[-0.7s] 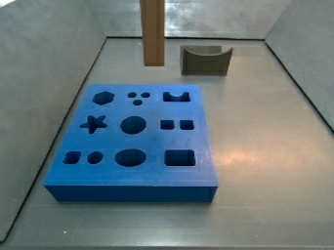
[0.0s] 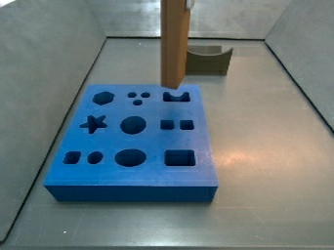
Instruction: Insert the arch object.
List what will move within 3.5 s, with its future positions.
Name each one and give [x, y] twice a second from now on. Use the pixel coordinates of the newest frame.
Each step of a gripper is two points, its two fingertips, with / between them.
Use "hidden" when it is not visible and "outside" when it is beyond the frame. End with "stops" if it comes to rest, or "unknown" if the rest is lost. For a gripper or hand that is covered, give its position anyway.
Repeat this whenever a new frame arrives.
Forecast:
brown arch peg: [175, 41] [175, 52] [175, 59] [177, 58] [179, 56] [181, 58] [183, 69] [183, 75]
blue board with shaped holes: [136, 139] [136, 139] [136, 139] [136, 139] [136, 139] [136, 139] [140, 135] [142, 129]
gripper: [193, 6]/[168, 3] [187, 38]/[168, 30] [184, 41]/[171, 32] [180, 42]/[175, 31] [179, 41]/[181, 30] [181, 40]/[181, 30] [187, 60]/[186, 49] [185, 64]/[184, 54]

